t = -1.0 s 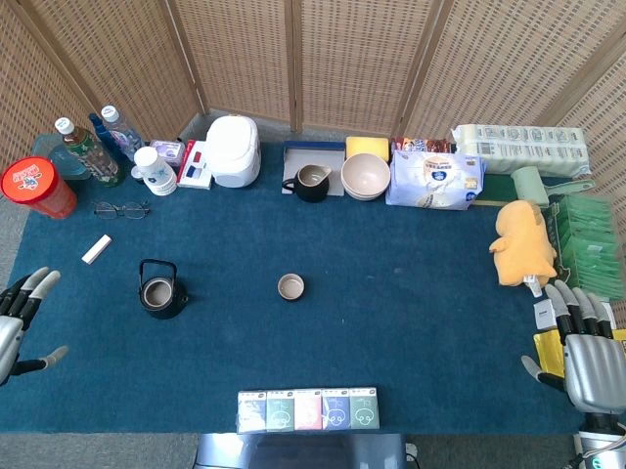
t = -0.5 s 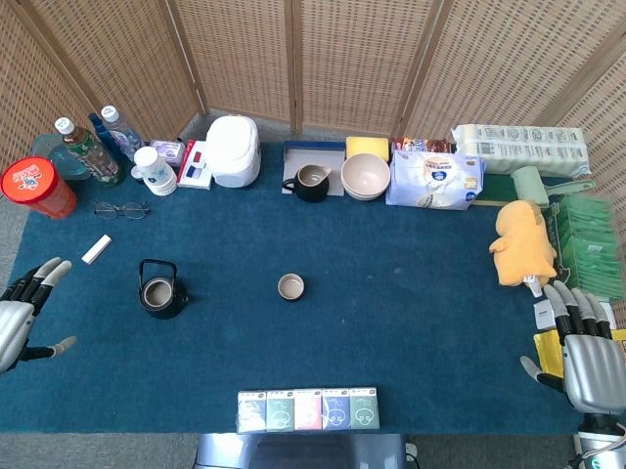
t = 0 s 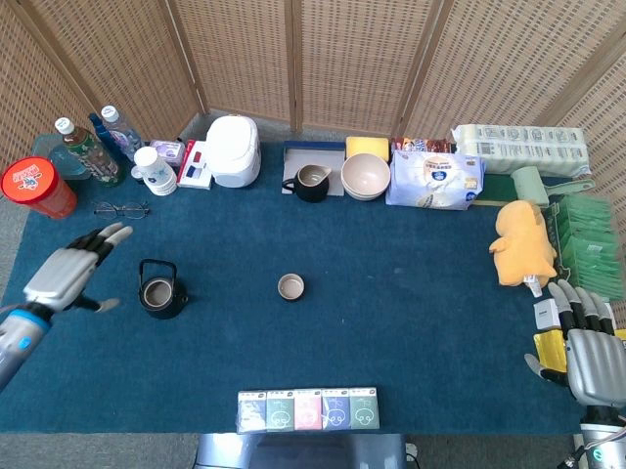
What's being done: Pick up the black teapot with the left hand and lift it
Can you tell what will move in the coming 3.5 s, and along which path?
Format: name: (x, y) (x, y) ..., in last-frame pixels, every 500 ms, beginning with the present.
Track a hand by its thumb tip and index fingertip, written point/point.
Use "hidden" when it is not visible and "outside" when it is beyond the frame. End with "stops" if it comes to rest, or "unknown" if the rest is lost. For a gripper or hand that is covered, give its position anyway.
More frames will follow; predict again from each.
black teapot: (161, 292) (161, 292) (161, 292) (161, 294) (164, 276) (187, 279) (209, 273) (212, 270)
left robot hand: (118, 301)/(132, 229) (160, 285)/(180, 220) (158, 287)/(188, 226) (160, 281)/(171, 253) (165, 276)/(176, 258) (187, 278)/(200, 254) (211, 272)/(225, 249) (216, 269)/(230, 247)
right robot hand: (526, 356)/(551, 283) (539, 350)/(568, 279) stops

